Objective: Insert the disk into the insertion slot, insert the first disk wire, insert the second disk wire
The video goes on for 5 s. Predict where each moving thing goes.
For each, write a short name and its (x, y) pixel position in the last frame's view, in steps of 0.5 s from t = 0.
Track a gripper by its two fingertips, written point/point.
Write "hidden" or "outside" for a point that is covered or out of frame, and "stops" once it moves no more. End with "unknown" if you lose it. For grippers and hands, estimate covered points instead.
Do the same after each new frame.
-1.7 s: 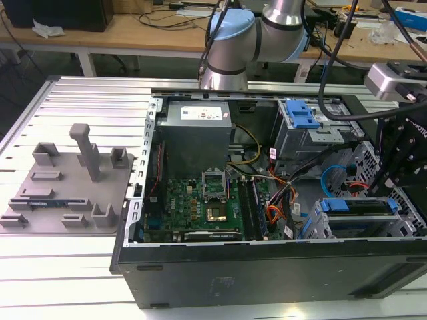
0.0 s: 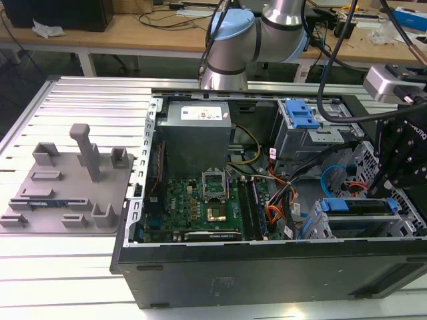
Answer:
gripper: (378, 191)/(380, 194) (378, 192)/(380, 195) (378, 193)/(380, 196) (377, 194)/(380, 197) (377, 195)/(379, 198) (377, 195)/(379, 199) (376, 196)/(378, 200) (375, 198)/(377, 201) (372, 199)/(375, 203) (374, 189)/(382, 204) (381, 180)/(390, 194)

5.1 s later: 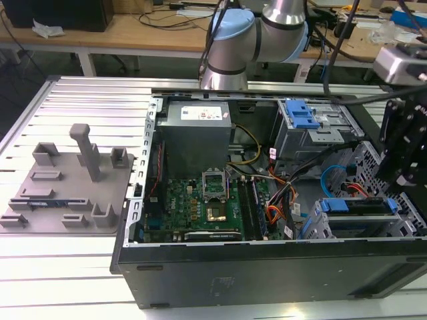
gripper: (384, 177)/(393, 191) (385, 176)/(395, 190) (385, 176)/(395, 190) (385, 176)/(395, 190) (385, 176)/(395, 190) (383, 171)/(393, 184) (379, 166)/(390, 178) (366, 161)/(375, 172) (359, 158)/(368, 169) (355, 159)/(366, 169) (356, 161)/(368, 171)

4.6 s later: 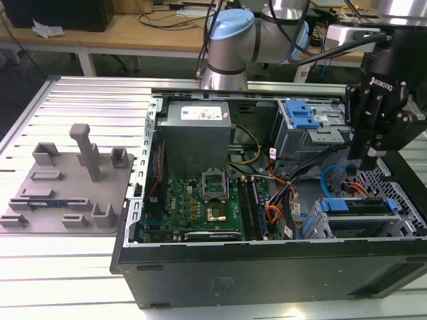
gripper: (354, 159)/(365, 169) (356, 162)/(368, 171) (349, 162)/(361, 171) (349, 165)/(362, 174) (348, 164)/(361, 172) (348, 165)/(362, 173) (348, 167)/(362, 175) (348, 166)/(362, 174) (348, 167)/(361, 174) (353, 170)/(356, 172) (353, 170)/(356, 172)

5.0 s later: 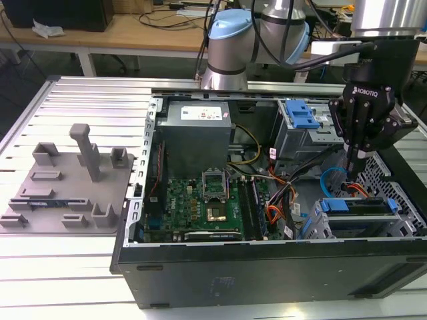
gripper: (353, 170)/(356, 172) (349, 168)/(359, 174) (349, 169)/(359, 175) (348, 170)/(358, 175) (351, 172)/(354, 174) (351, 172)/(354, 174) (350, 171)/(353, 173) (348, 169)/(351, 171) (344, 166)/(347, 168) (342, 166)/(344, 168) (339, 166)/(341, 168)

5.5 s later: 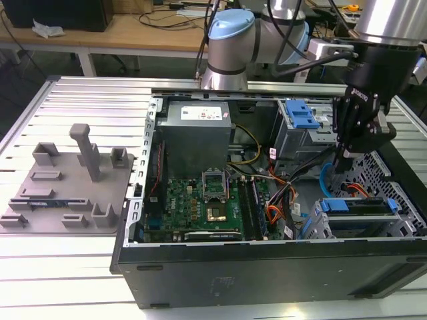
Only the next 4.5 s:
gripper: (340, 166)/(341, 168) (341, 166)/(342, 168) (342, 168)/(343, 171) (343, 169)/(344, 172) (343, 169)/(345, 172) (342, 165)/(344, 167) (345, 168)/(347, 171) (345, 167)/(346, 170) (348, 169)/(349, 172) (353, 173)/(354, 176)

